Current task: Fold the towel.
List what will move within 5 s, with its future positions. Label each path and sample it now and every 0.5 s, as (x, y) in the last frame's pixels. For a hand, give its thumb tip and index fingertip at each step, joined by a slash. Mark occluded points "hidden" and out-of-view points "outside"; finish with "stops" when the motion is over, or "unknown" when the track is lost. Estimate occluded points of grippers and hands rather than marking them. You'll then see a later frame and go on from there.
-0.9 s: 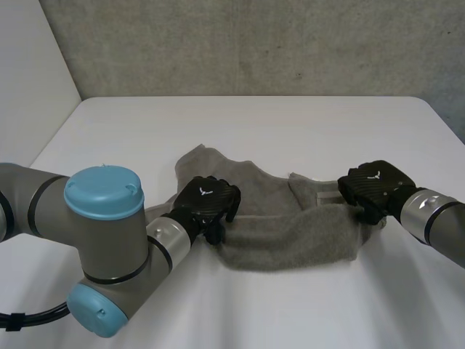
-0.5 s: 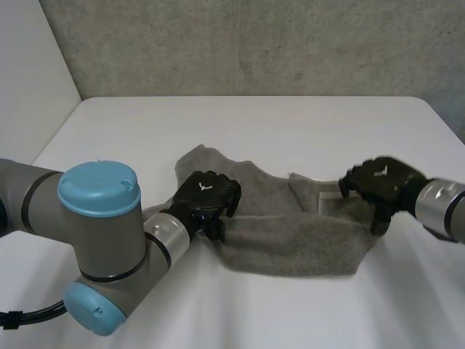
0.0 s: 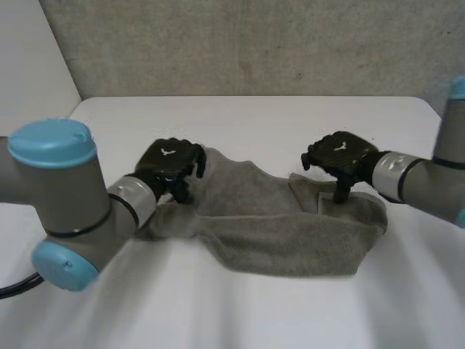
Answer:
gray towel: (264, 220) (264, 220) (266, 220) (256, 142) (247, 146) (253, 165) (269, 172) (267, 187) (264, 192) (262, 191) (259, 190)
left robot hand: (187, 201)/(200, 177) (160, 218)/(182, 167) (144, 225)/(163, 198) (120, 112)/(130, 95) (113, 148)/(122, 127) (96, 182)/(108, 157) (86, 164)/(100, 138) (121, 171)/(131, 150) (138, 180)/(148, 152) (143, 192)/(156, 147) (148, 203)/(163, 142)
right robot hand: (338, 201)/(306, 169) (332, 208)/(311, 190) (339, 203)/(322, 187) (379, 85)/(367, 67) (377, 128)/(362, 108) (405, 168)/(387, 144) (442, 150)/(427, 125) (399, 155)/(387, 134) (385, 170)/(372, 149) (388, 192)/(374, 166) (392, 214)/(376, 184)

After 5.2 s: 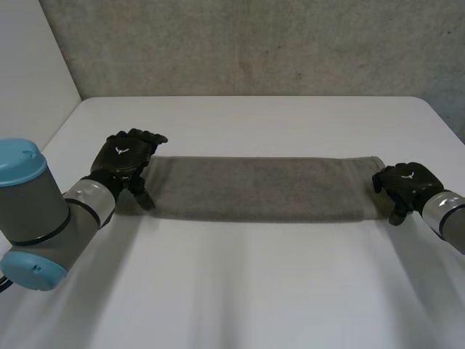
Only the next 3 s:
gray towel: (258, 189) (266, 192) (275, 196) (270, 196) (267, 199) (253, 199) (242, 198)
left robot hand: (150, 207)/(166, 140) (149, 202)/(164, 133) (147, 196)/(161, 125) (151, 198)/(166, 127) (164, 206)/(182, 134) (162, 199)/(179, 124) (160, 193)/(176, 117)
right robot hand: (394, 222)/(377, 191) (328, 198)/(311, 170) (263, 174)/(246, 149) (232, 216)/(201, 183) (328, 222)/(301, 187) (263, 234)/(238, 205) (211, 243)/(187, 219)

